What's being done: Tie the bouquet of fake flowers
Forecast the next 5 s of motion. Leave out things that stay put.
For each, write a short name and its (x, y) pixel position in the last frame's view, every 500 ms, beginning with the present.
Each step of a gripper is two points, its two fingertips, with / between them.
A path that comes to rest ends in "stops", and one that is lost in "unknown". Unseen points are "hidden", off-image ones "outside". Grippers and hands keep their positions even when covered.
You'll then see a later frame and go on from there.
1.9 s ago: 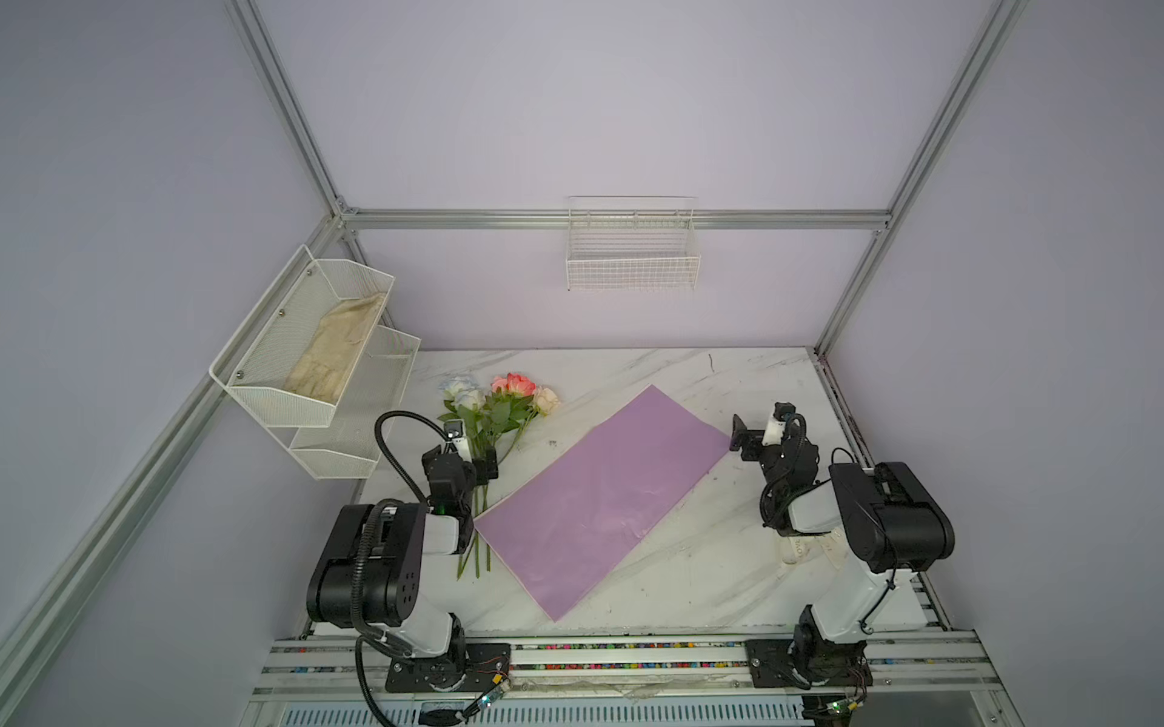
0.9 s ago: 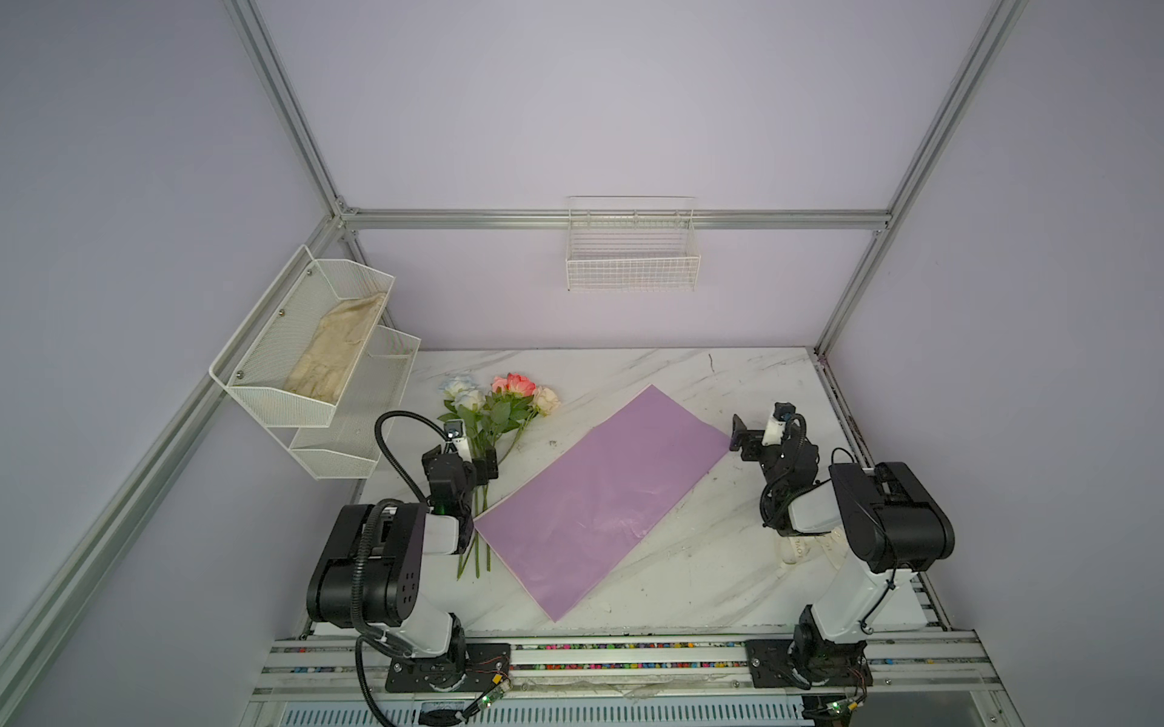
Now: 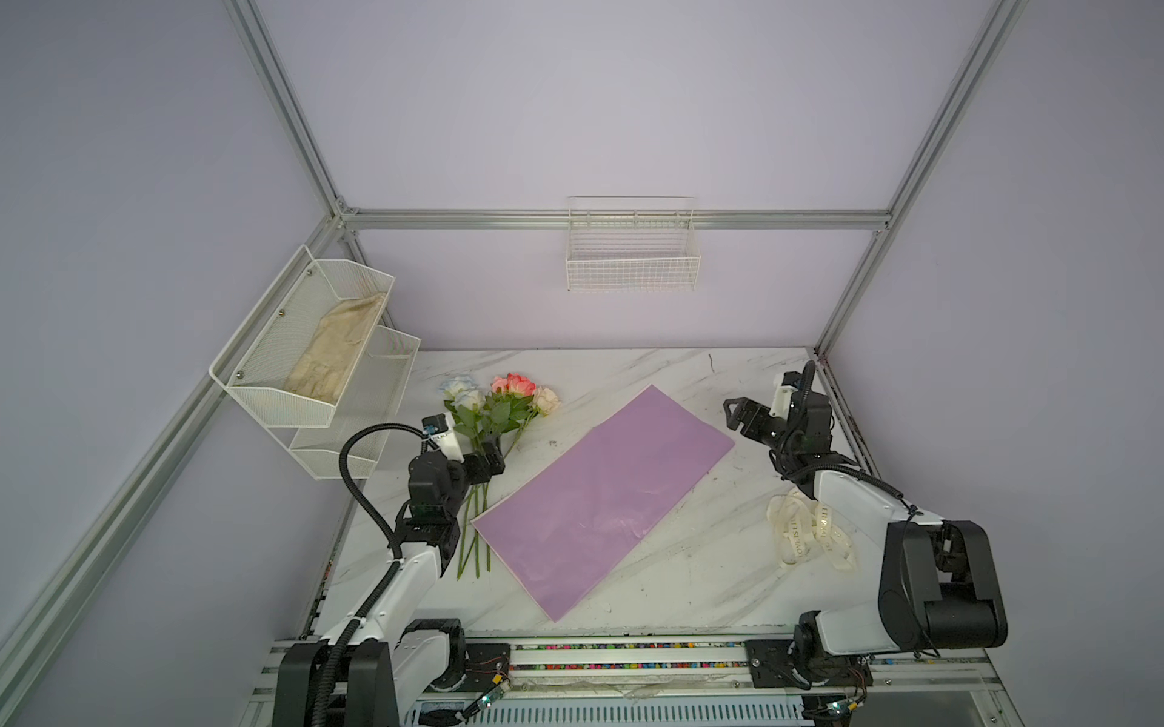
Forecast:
purple and pink wrapping paper: (604, 498) (604, 498) (601, 495) (597, 492) (597, 481) (617, 483) (629, 486) stops
cream fake rose: (504, 451) (504, 451) (491, 452) (478, 454) stops
coral red fake rose: (495, 447) (495, 447) (484, 445) (474, 444) stops
pale blue fake rose: (471, 447) (471, 447) (461, 445) (450, 442) stops
robot's left gripper: (456, 443)/(498, 435) (511, 450)/(545, 444) (500, 460)/(537, 452) (500, 464)/(537, 456) (526, 467)/(561, 460) (551, 497)/(584, 490) (558, 511)/(593, 501) (570, 519)/(595, 510) (576, 569)/(599, 558) stops
robot's right gripper: (724, 404)/(754, 417) (687, 453)/(710, 470) (672, 490)/(694, 510) (659, 475)/(677, 494) (654, 425)/(669, 443) (656, 414)/(668, 431) (656, 417)/(667, 428) (685, 482)/(703, 495) (693, 506)/(709, 519) stops

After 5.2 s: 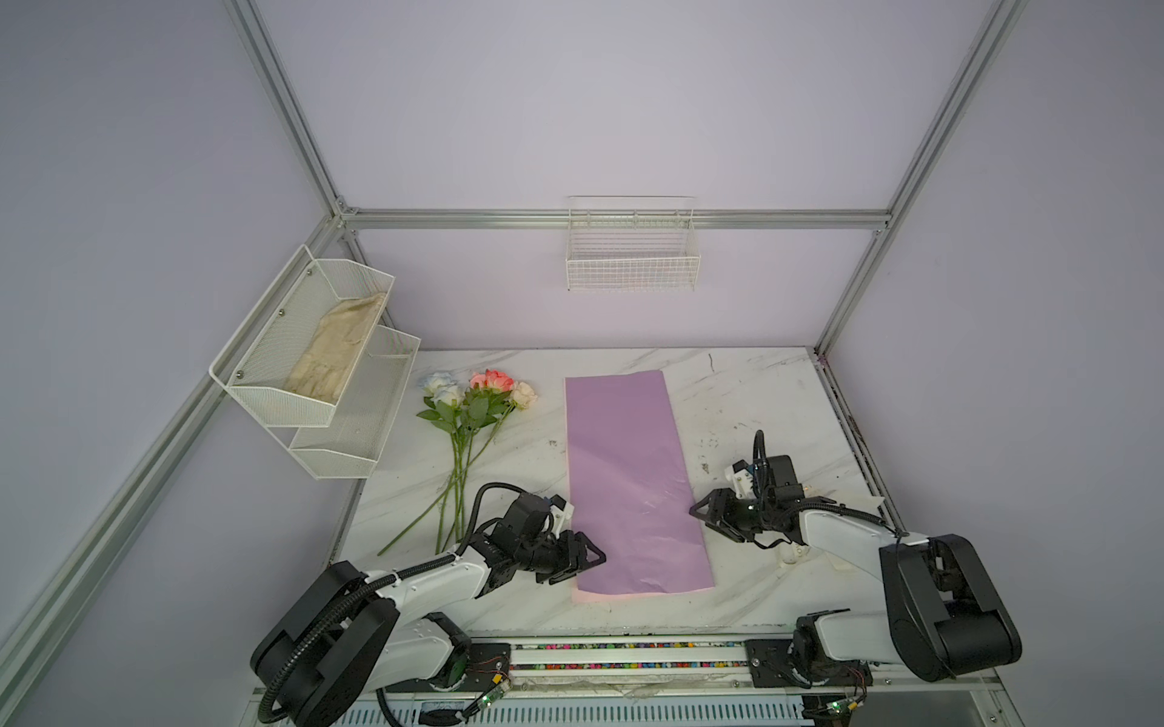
purple and pink wrapping paper: (633, 487) (633, 487) (633, 487) (633, 487) (633, 487) (632, 487) (644, 479) (669, 464) stops
robot's left gripper: (586, 568)/(604, 559) (608, 536)/(611, 535) (622, 504)/(623, 504) (621, 504)/(622, 503) (624, 498)/(624, 498) (589, 475)/(617, 466) (565, 472)/(596, 468) (577, 498)/(609, 489) (602, 515)/(628, 498) (615, 517)/(632, 503) (619, 506)/(619, 505)
robot's right gripper: (691, 512)/(706, 523) (691, 468)/(713, 473) (595, 577)/(617, 538) (613, 546)/(641, 513) (622, 543)/(636, 522) (639, 509)/(640, 508) (703, 446)/(704, 446) (757, 431)/(758, 432) (754, 432)/(755, 432) (755, 431)/(755, 432) (795, 430)/(796, 431)

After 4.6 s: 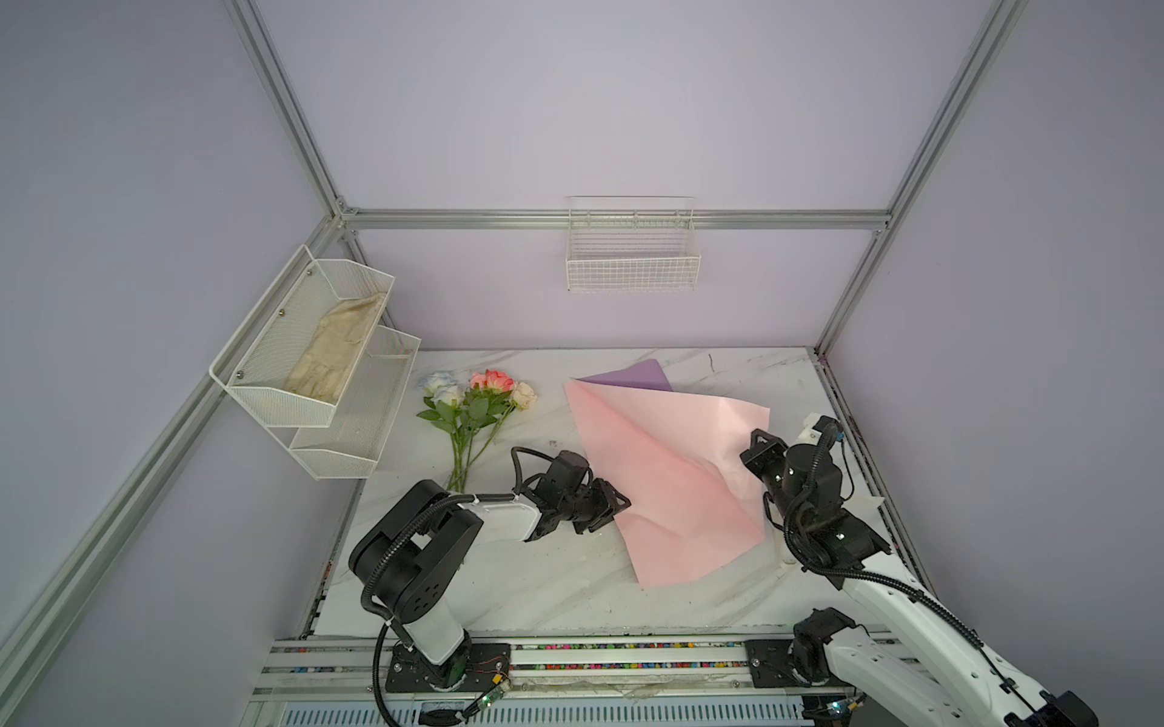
purple and pink wrapping paper: (669, 471) (667, 468) (664, 465) (657, 452) (645, 444) (639, 445) (645, 445) (648, 445) (651, 451) stops
robot's left gripper: (617, 514)/(630, 504) (616, 507)/(617, 506) (601, 532)/(602, 531) (587, 556)/(606, 545) (555, 544)/(580, 534) (529, 516)/(563, 505) (535, 439)/(566, 426) (543, 448)/(574, 436) (540, 444)/(572, 433) (529, 447)/(564, 437) (477, 453)/(515, 444)
robot's right gripper: (756, 431)/(757, 432) (805, 430)/(805, 431) (802, 437)/(803, 437) (818, 419)/(818, 419) (773, 435)/(774, 435) (761, 429)/(772, 436) (725, 420)/(742, 432) (718, 499)/(736, 520) (708, 517)/(714, 526) (722, 535)/(723, 535) (723, 518)/(734, 526)

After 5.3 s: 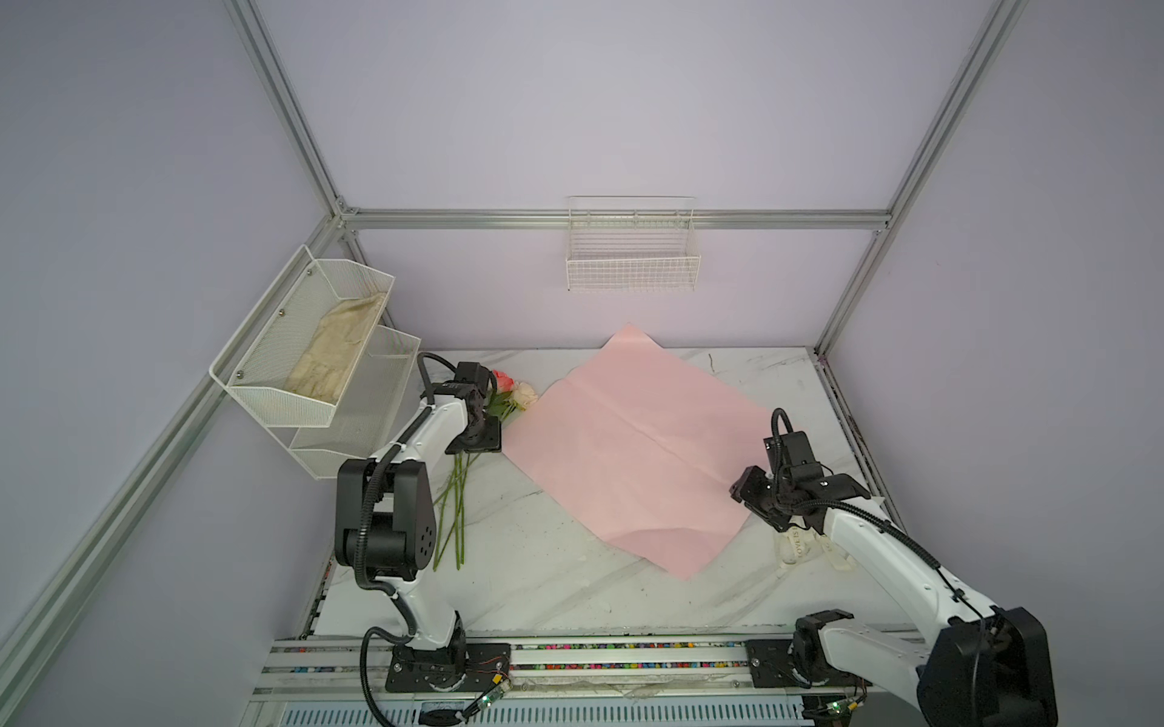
cream fake rose: (475, 454) (475, 454) (477, 454) (510, 427) (569, 420) (626, 416) (656, 411) (658, 406) (658, 409) (655, 409) (648, 410)
coral red fake rose: (471, 443) (471, 443) (467, 443) (474, 439) (493, 454) stops
robot's left gripper: (463, 449)/(493, 447) (471, 442)/(491, 446) (486, 458)/(487, 458) (516, 431)/(517, 431) (578, 411)/(579, 411) (640, 397)/(641, 397) (659, 397)/(660, 397) (658, 396)/(664, 391) (596, 409)/(614, 400) (509, 448)/(531, 438) (505, 455)/(528, 445)
robot's right gripper: (733, 487)/(753, 503) (734, 456)/(755, 468) (724, 450)/(745, 460) (727, 442)/(748, 453) (727, 438)/(747, 449) (713, 439)/(731, 449) (665, 439)/(680, 447) (653, 439)/(654, 440) (653, 440)/(654, 441) (656, 437)/(667, 441) (647, 434)/(654, 436)

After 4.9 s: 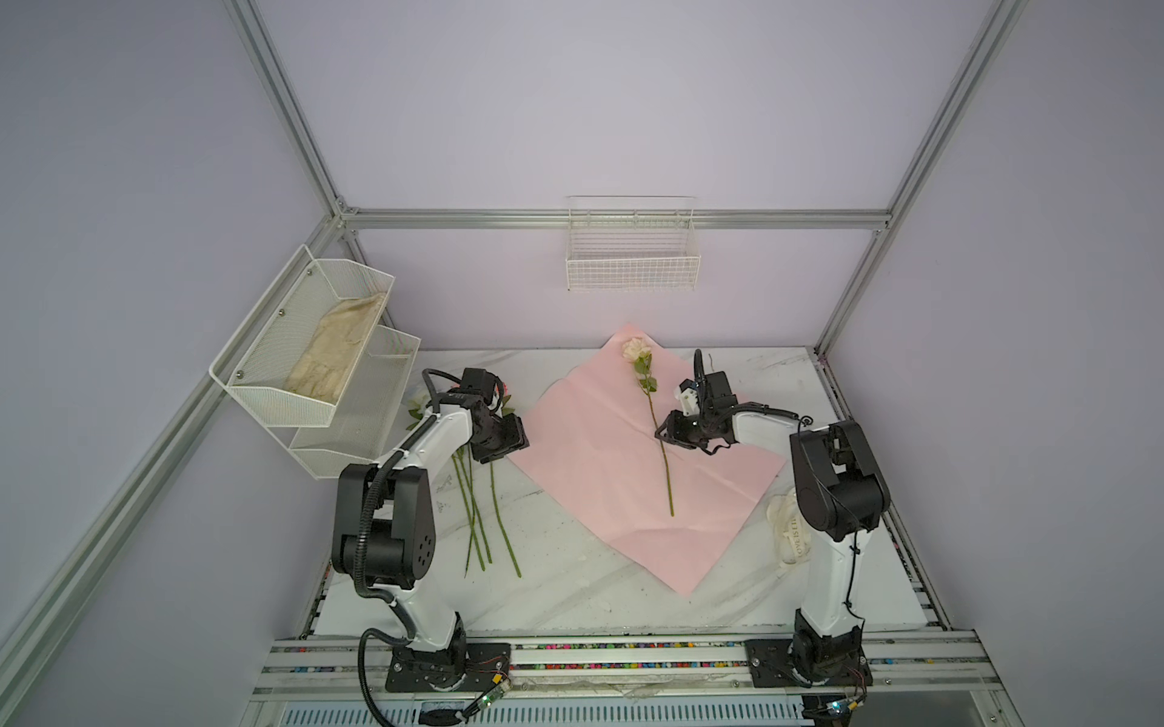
cream fake rose: (653, 409) (629, 413) stops
coral red fake rose: (493, 454) (493, 454) (493, 454) (493, 454) (512, 433) (532, 411) (590, 399) (658, 404) (659, 411) stops
robot's left gripper: (505, 454)/(528, 444) (502, 459)/(526, 450) (495, 462)/(520, 452) (487, 472)/(510, 463) (489, 468)/(495, 467) (488, 455)/(489, 455) (608, 401)/(609, 401) (662, 411)/(663, 410) (657, 415)/(658, 415) (650, 419)/(661, 417) (506, 412)/(522, 407)
robot's right gripper: (653, 435)/(662, 437) (632, 443)/(636, 444) (625, 441)/(628, 441) (629, 429)/(642, 430) (641, 427)/(655, 429) (672, 413)/(687, 416) (695, 414)/(710, 419) (691, 424)/(705, 430) (689, 426)/(703, 431) (689, 426)/(702, 432) (631, 431)/(649, 433)

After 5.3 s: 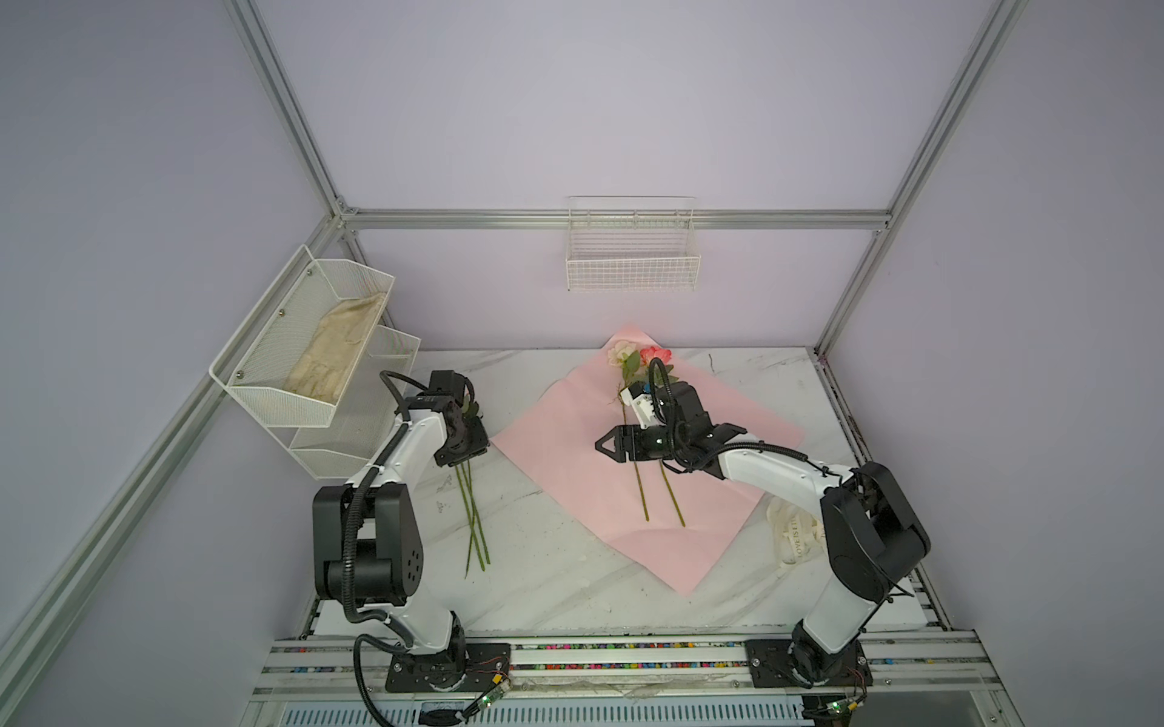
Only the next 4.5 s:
light pink fake rose: (466, 453) (466, 453) (472, 454) (501, 448) (540, 439) (551, 457) (568, 418) (602, 417) (612, 419) (613, 420)
white fake rose: (455, 454) (455, 454) (459, 453) (477, 450) (501, 456) (509, 493) (498, 505) stops
robot's left gripper: (466, 457)/(481, 450) (468, 463)/(480, 460) (475, 464)/(478, 464) (497, 445)/(499, 445) (557, 436)/(559, 435) (538, 491)/(538, 490) (576, 426)/(576, 425) (612, 416)/(612, 416) (615, 419)/(622, 416) (596, 406)/(614, 401)
robot's right gripper: (596, 446)/(616, 445) (590, 446)/(610, 446) (592, 449)/(613, 449) (636, 421)/(661, 423) (684, 403)/(710, 409) (689, 404)/(716, 410) (686, 407)/(713, 413) (682, 413)/(708, 419) stops

